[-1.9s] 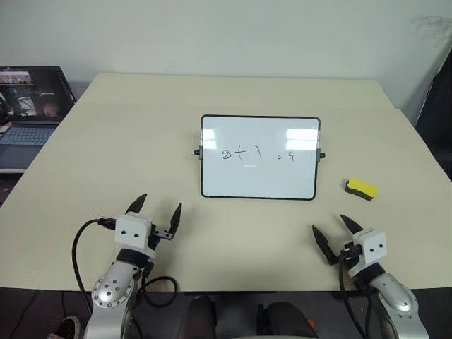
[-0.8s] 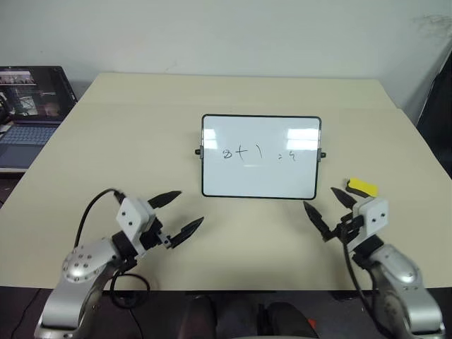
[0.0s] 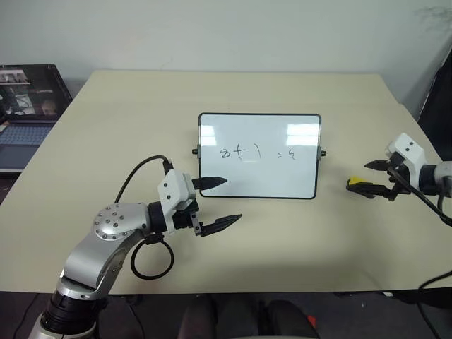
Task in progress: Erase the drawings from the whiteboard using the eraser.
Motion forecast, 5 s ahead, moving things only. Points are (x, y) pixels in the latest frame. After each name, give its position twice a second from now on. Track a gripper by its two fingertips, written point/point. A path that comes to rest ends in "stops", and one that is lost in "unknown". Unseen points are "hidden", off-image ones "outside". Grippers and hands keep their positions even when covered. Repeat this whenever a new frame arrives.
yellow and black eraser: (361, 188) (361, 188) (361, 188) (361, 188) (361, 188) (361, 185) (358, 180) (325, 186) (323, 188) (323, 184) (323, 182)
left gripper: (227, 181)/(242, 215) (235, 182)/(248, 221) (237, 183)/(248, 222) (237, 183)/(249, 223) (237, 184)/(249, 223) (232, 181)/(246, 218) (210, 166)/(234, 194) (185, 157)/(215, 177) (170, 159)/(203, 175) (157, 162)/(191, 174) (157, 171)/(191, 180)
right gripper: (347, 187)/(364, 166) (347, 195)/(357, 178) (350, 195)/(361, 177) (352, 193)/(363, 175) (353, 191)/(363, 175) (356, 186)/(362, 177) (354, 182)/(361, 171) (320, 185)/(331, 179) (317, 186)/(330, 182) (317, 183)/(331, 179) (318, 181)/(333, 177)

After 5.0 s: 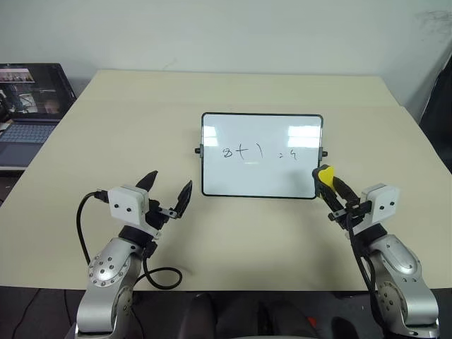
yellow and black eraser: (323, 182) (315, 189) (285, 173) (248, 138) (233, 136) (228, 136) (226, 137) (222, 134) (218, 133) (219, 149) (220, 135)
left gripper: (157, 171)/(191, 180) (169, 182)/(199, 198) (172, 162)/(198, 180) (171, 173)/(194, 194) (170, 167)/(193, 191) (173, 167)/(196, 192) (177, 168)/(199, 192) (180, 167)/(201, 191) stops
right gripper: (318, 181)/(333, 177) (308, 188)/(322, 182) (278, 178)/(290, 166) (245, 143)/(251, 128) (231, 142)/(235, 127) (226, 143)/(229, 128) (225, 144)/(228, 129) (221, 141)/(224, 126) (217, 140)/(220, 125) (218, 156)/(221, 141) (218, 142)/(222, 128)

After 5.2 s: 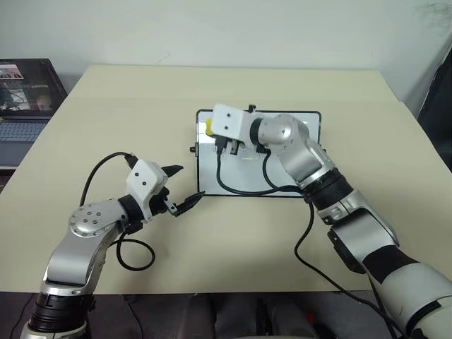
yellow and black eraser: (220, 130) (225, 162) (254, 166) (296, 203) (298, 190) (276, 151) (262, 137) (254, 153) (246, 145) (238, 141) (231, 145)
left gripper: (184, 167)/(205, 191) (185, 168)/(206, 193) (190, 164)/(212, 188) (190, 163)/(215, 183) (188, 166)/(213, 185) (192, 163)/(217, 184) (196, 162)/(221, 184) (200, 163)/(225, 185) stops
right gripper: (218, 137)/(223, 122) (224, 169)/(227, 154) (248, 171)/(256, 158) (291, 205)/(302, 196) (292, 192)/(304, 183) (272, 155)/(281, 144) (259, 142)/(266, 130) (251, 159)/(257, 146) (244, 151)/(249, 138) (235, 147)/(241, 134) (228, 151)/(234, 138)

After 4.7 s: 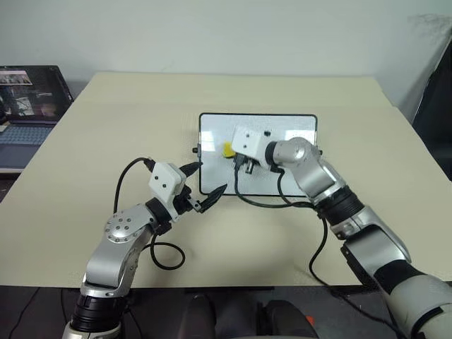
yellow and black eraser: (237, 152) (227, 141) (230, 154) (243, 136) (268, 142) (295, 158) (307, 153) (293, 148) (273, 165) (285, 137) (275, 161)
left gripper: (203, 163)/(227, 184) (203, 163)/(228, 184) (205, 162)/(229, 183) (207, 162)/(231, 183) (211, 160)/(235, 183) (216, 159)/(239, 182) (219, 157)/(242, 181) (220, 159)/(242, 184) (220, 162)/(241, 187) (219, 165)/(240, 189) (217, 167)/(239, 190)
right gripper: (234, 157)/(239, 145) (225, 147)/(231, 134) (228, 160)/(233, 147) (239, 141)/(247, 128) (263, 147)/(273, 135) (289, 162)/(301, 151) (301, 156)/(313, 146) (289, 152)/(299, 142) (270, 170)/(277, 158) (282, 142)/(289, 131) (272, 166)/(279, 155)

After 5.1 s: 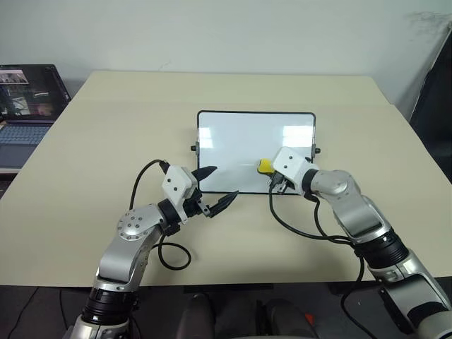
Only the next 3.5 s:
yellow and black eraser: (271, 169) (302, 157) (359, 192) (359, 195) (360, 197) stops
left gripper: (217, 167)/(239, 191) (219, 167)/(240, 191) (225, 167)/(246, 191) (233, 175)/(251, 203) (240, 184)/(256, 215) (257, 202)/(259, 247) (244, 192)/(252, 229) (182, 160)/(211, 174)
right gripper: (268, 174)/(275, 163) (297, 159)/(309, 150) (355, 194)/(367, 186) (356, 196)/(367, 188) (356, 198)/(367, 191) (353, 196)/(365, 190) (343, 191)/(364, 187) (321, 185)/(353, 179)

